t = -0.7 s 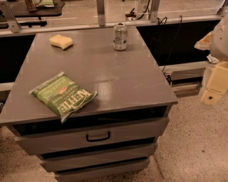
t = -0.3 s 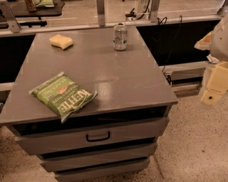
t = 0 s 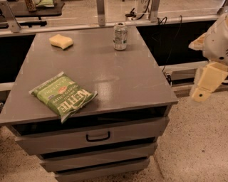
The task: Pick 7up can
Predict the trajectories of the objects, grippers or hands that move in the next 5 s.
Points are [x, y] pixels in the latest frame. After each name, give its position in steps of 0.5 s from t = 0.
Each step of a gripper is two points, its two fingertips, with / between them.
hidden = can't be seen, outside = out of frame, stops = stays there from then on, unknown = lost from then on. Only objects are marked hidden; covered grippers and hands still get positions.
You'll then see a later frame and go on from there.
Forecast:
robot gripper: [193, 102]/[190, 46] [163, 90]/[169, 45] [147, 83]/[158, 43] [138, 77]/[152, 42] [128, 69]/[144, 37] [120, 60]/[137, 32] [115, 53]/[133, 28] [110, 46]/[127, 26] [110, 41]/[122, 27] [113, 37]/[120, 27] [114, 35]/[122, 25]

